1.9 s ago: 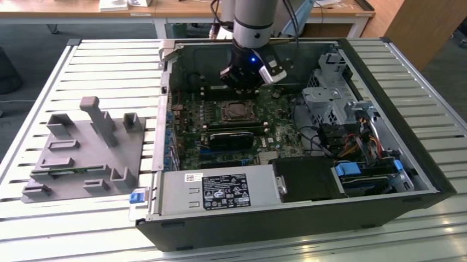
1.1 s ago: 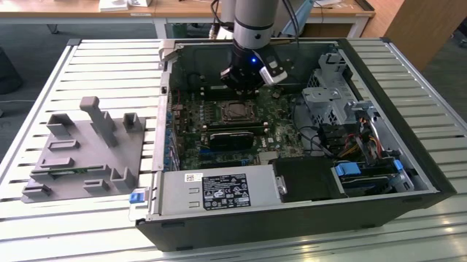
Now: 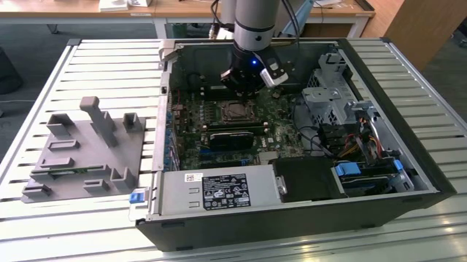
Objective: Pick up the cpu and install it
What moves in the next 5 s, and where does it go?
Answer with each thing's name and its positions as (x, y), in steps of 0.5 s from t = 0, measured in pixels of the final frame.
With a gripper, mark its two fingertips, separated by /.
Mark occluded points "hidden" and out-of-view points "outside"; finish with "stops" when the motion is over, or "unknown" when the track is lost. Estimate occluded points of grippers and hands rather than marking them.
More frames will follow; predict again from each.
gripper: (243, 105)/(243, 105) (243, 106)/(243, 106) (243, 104)/(243, 104) (244, 100)/(243, 100) (244, 99)/(244, 99) (245, 103)/(244, 103) (245, 106)/(245, 106) (246, 109)/(245, 109) (246, 112)/(246, 112) stops

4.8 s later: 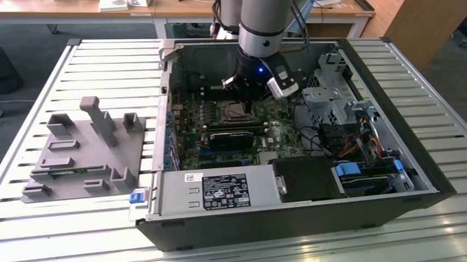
thin metal CPU socket lever: (252, 114) (249, 114) (247, 115) (246, 115) (244, 116) (242, 117) (241, 117) stops
gripper: (247, 115)/(246, 115) (246, 115)/(246, 115) (243, 118)/(242, 118) (236, 119)/(236, 119) (232, 121)/(232, 121) (231, 123)/(231, 123) (231, 124)/(230, 124) stops

